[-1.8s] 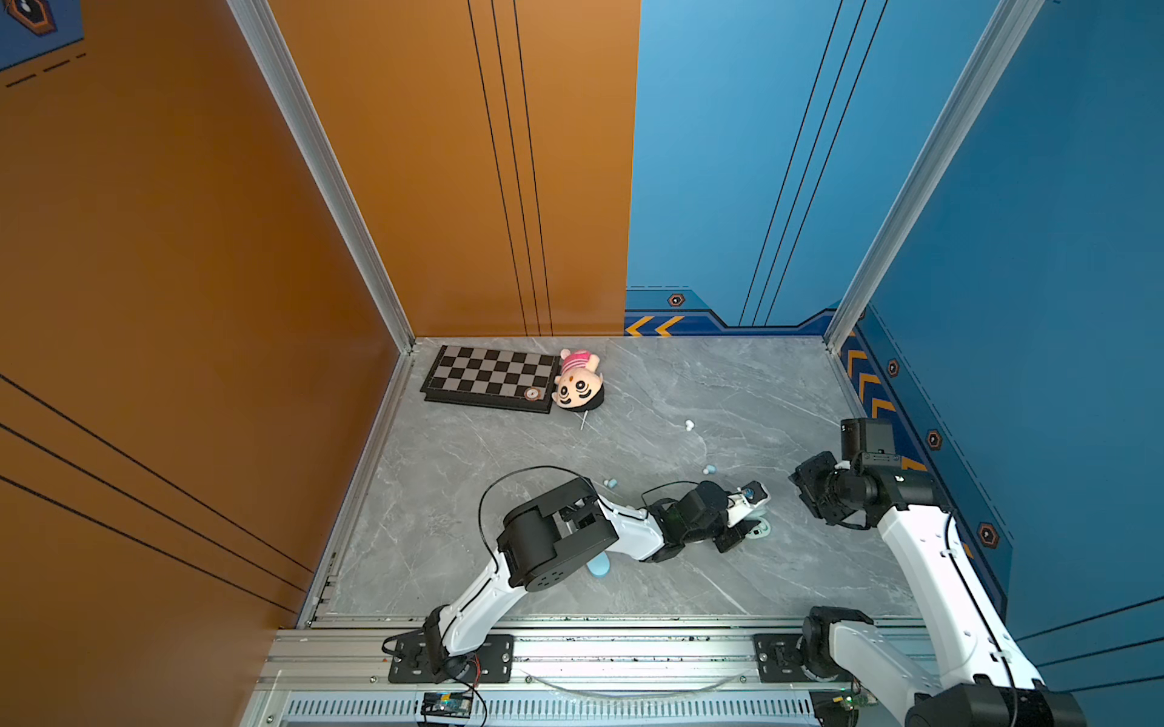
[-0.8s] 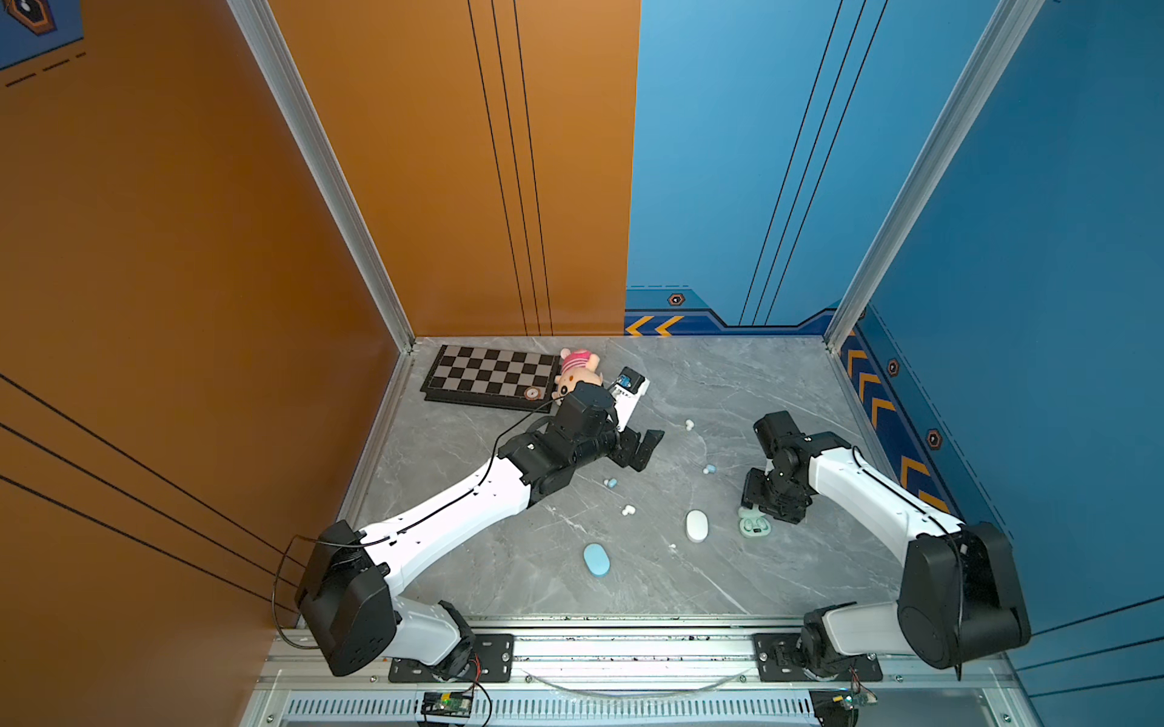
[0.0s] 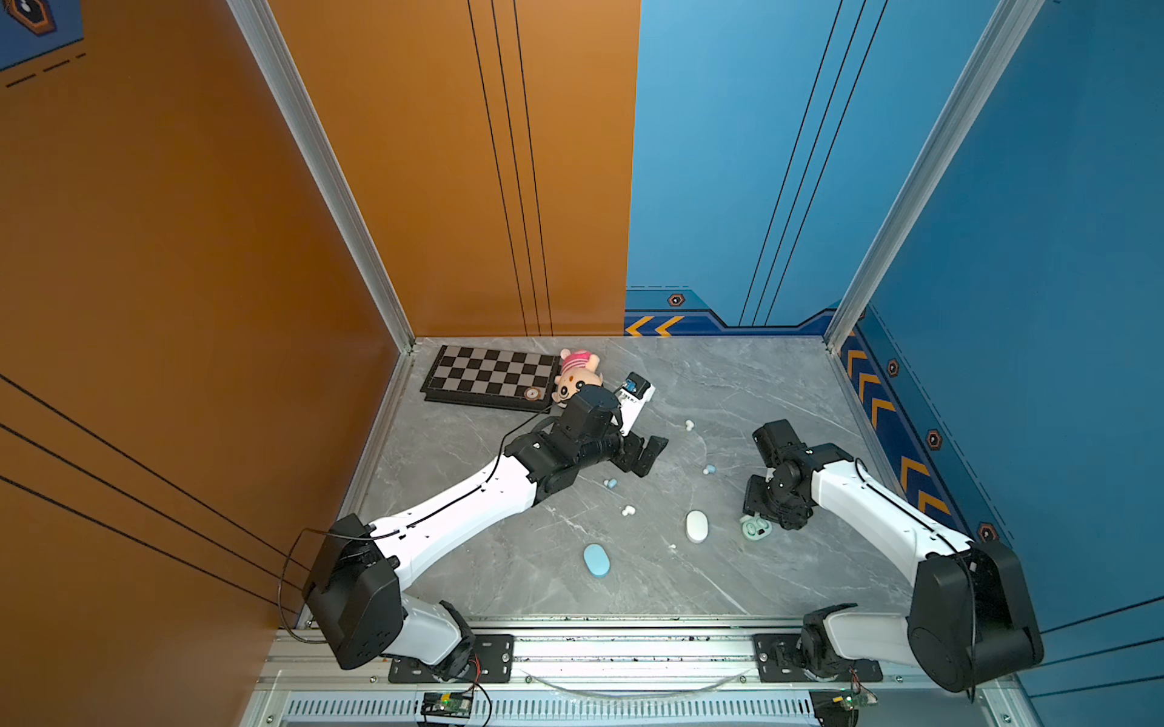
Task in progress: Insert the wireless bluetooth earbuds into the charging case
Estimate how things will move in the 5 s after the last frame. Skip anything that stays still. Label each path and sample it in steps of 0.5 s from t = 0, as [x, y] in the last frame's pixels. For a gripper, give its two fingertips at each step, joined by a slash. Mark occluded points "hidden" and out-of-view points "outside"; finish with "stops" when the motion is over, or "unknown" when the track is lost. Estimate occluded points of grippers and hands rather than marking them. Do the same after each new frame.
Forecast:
white charging case: [697, 525] [697, 525] [695, 520] [694, 515] [693, 509] [675, 478] [666, 474] [656, 486] [621, 542] [644, 570] [658, 575]
robot's left gripper: [627, 414]/[666, 442] [628, 415]/[667, 443] [604, 414]/[644, 439] [597, 413]/[638, 439] [598, 414]/[637, 440] [626, 431]/[650, 465] [643, 466]/[652, 503] [654, 481]/[659, 512] [659, 488]/[663, 512] [609, 443]/[630, 465] [565, 425]/[598, 453]
robot's right gripper: [748, 510]/[776, 519] [749, 517]/[776, 525] [691, 526]/[722, 523] [688, 533]/[713, 531] [690, 521]/[704, 518] [676, 487]/[684, 480] [673, 481]/[679, 472] [671, 489]/[675, 478] [668, 492]/[670, 487] [665, 499]/[677, 482] [657, 542]/[670, 518]

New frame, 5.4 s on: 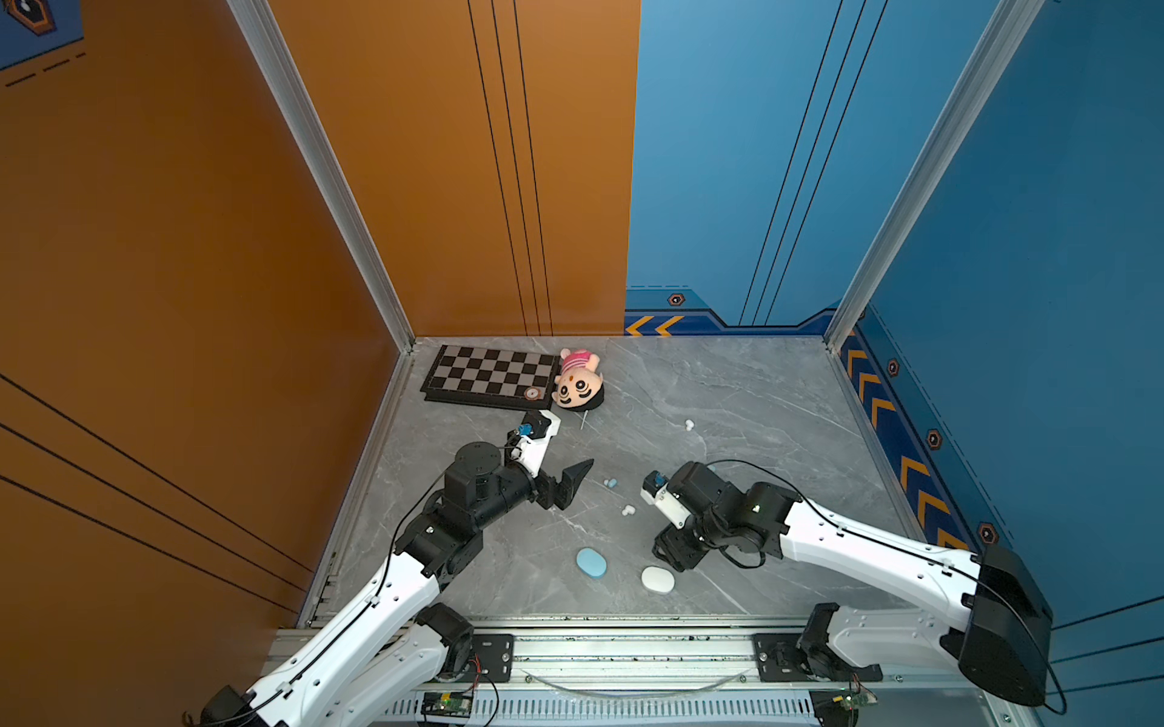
white charging case: [657, 580] [657, 580] [656, 579] [659, 564] [672, 521] [671, 507] [661, 517] [660, 518] [660, 516] stops
robot's left gripper: [555, 433]/[591, 462] [558, 438]/[593, 467] [556, 443]/[591, 472] [557, 443]/[592, 472] [580, 448]/[607, 480] [644, 498]/[653, 539] [659, 505]/[662, 538] [660, 507]/[661, 538] [659, 508]/[661, 535] stops
robot's right gripper: [655, 553]/[675, 533] [658, 591]/[669, 556] [666, 600]/[671, 567] [663, 589]/[666, 570] [675, 539]/[679, 520] [675, 519]/[676, 500] [669, 534]/[668, 514] [669, 535]/[668, 515] [668, 534]/[668, 514] stops

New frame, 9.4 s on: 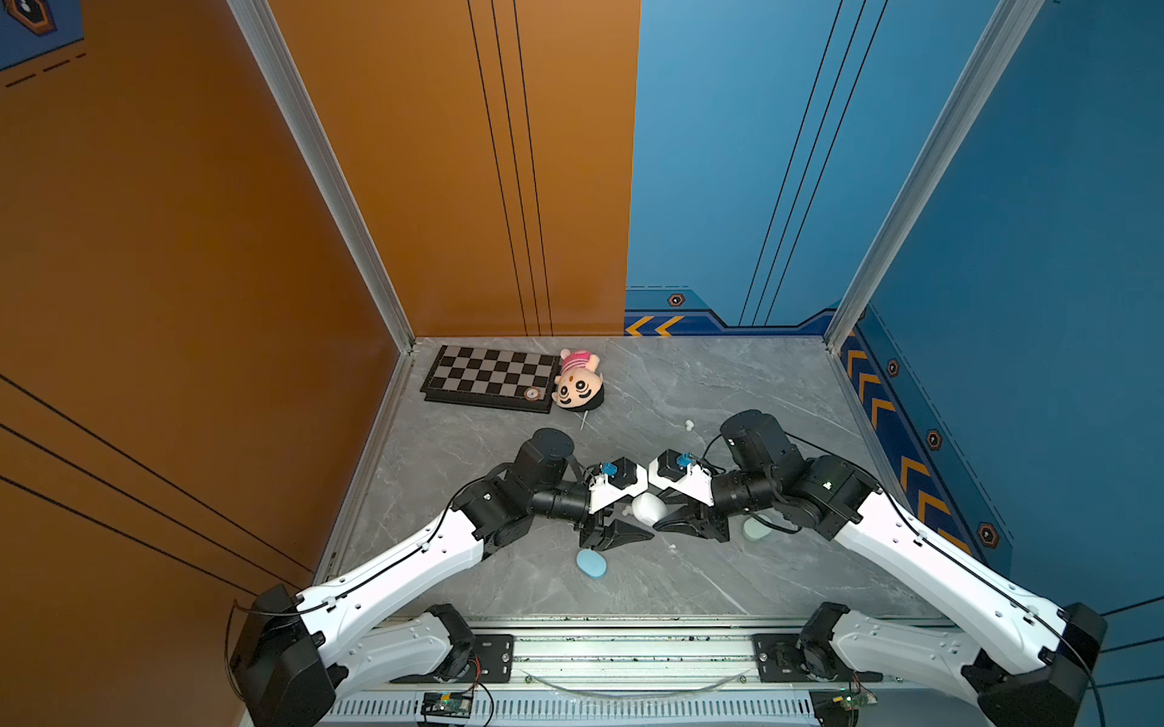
white charging case: [649, 509] [649, 511] [649, 513] [650, 514] [651, 515] [651, 516] [651, 512] [651, 508] [651, 505] [656, 494] [660, 485]
robot's left gripper: [650, 503]/[652, 537] [650, 505]/[651, 532] [649, 506]/[651, 533] [648, 505]/[650, 536] [649, 509]/[650, 533] [649, 510]/[650, 533] [649, 508]/[650, 531] [649, 504]/[651, 527] [647, 501]/[649, 523] [649, 492]/[652, 513] [653, 487]/[657, 507]
robot's right gripper: [655, 524]/[656, 503] [656, 524]/[656, 503] [656, 529]/[656, 507] [658, 532]/[658, 511] [659, 534]/[658, 512] [658, 533]/[658, 511] [655, 529]/[657, 496] [657, 523]/[660, 491] [662, 510]/[667, 481] [664, 491]/[669, 471] [668, 476]/[668, 472]

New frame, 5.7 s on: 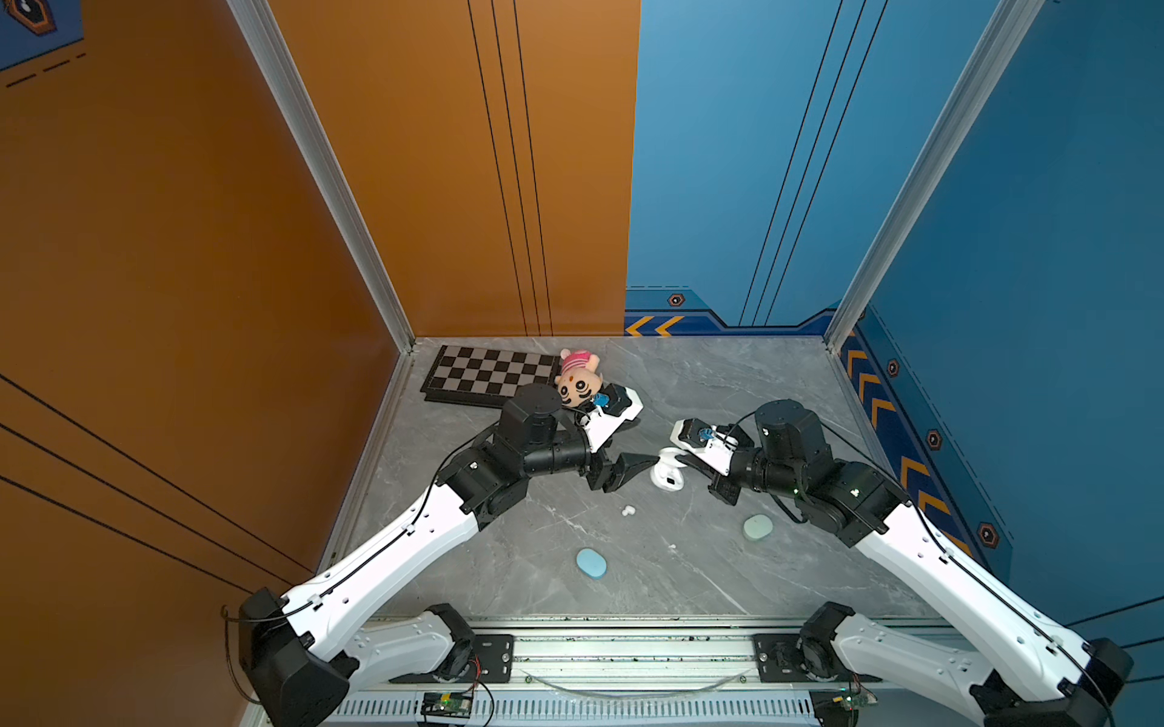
white charging case: [669, 471] [672, 468] [671, 449] [658, 411] [654, 435] [657, 445] [649, 473] [650, 466] [651, 459] [650, 456] [647, 448]
robot's left gripper: [640, 424]/[658, 460] [672, 430]/[682, 456] [673, 436]/[675, 440] [649, 378]/[653, 380] [648, 418]/[651, 420] [648, 431]/[651, 434] [642, 454]/[645, 457] [639, 446]/[642, 448] stops
robot's right gripper: [678, 456]/[679, 453] [681, 451]/[682, 448] [684, 451]/[691, 435] [739, 415]/[758, 412] [734, 424]/[749, 432] [713, 432]/[727, 444] [699, 411]/[716, 419] [691, 411]/[709, 416] [685, 418]/[698, 421] stops

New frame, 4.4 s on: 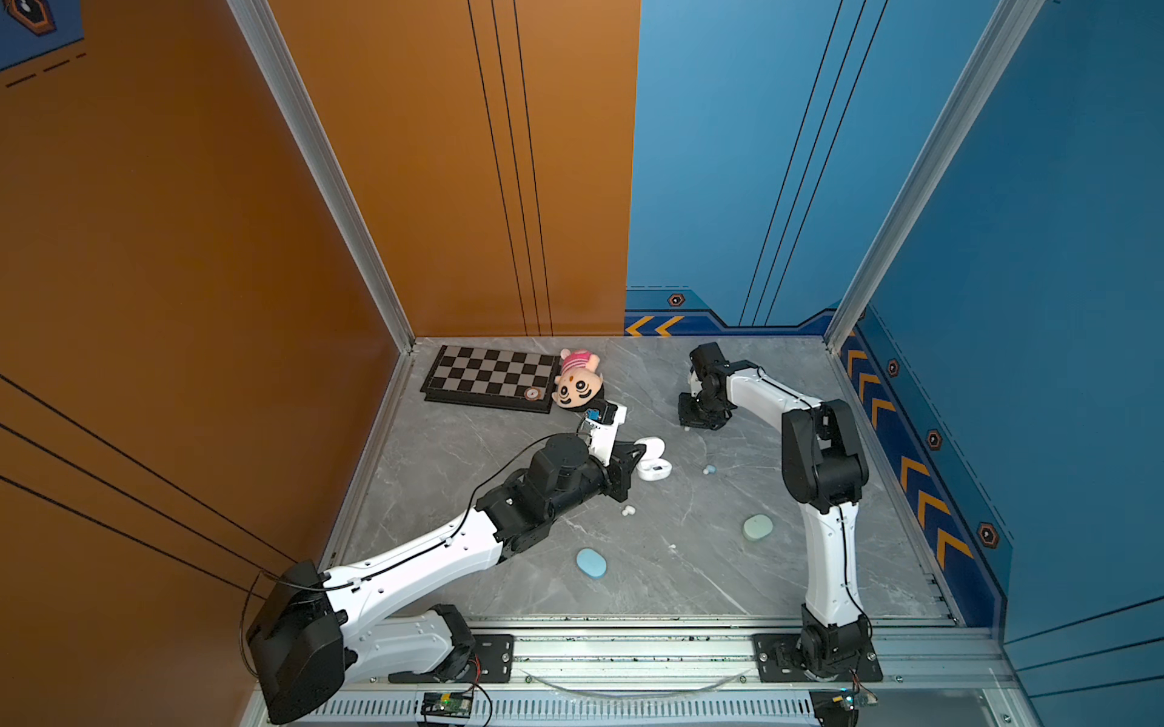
white charging case: [651, 458] [648, 450] [647, 439] [652, 427] [663, 423] stops
robot's left gripper: [642, 447]/[645, 448] [641, 445]/[644, 446] [629, 428]/[633, 430] [644, 416]/[647, 418] [652, 411]/[656, 413] [657, 415]/[660, 417] stops
robot's right gripper: [683, 423]/[692, 424] [686, 422]/[691, 423] [695, 399]/[700, 400] [684, 422]/[689, 422] [682, 427]/[687, 427] [681, 423]/[686, 423] [679, 425]/[684, 425] [682, 422]/[689, 422] [678, 422]/[688, 422] stops

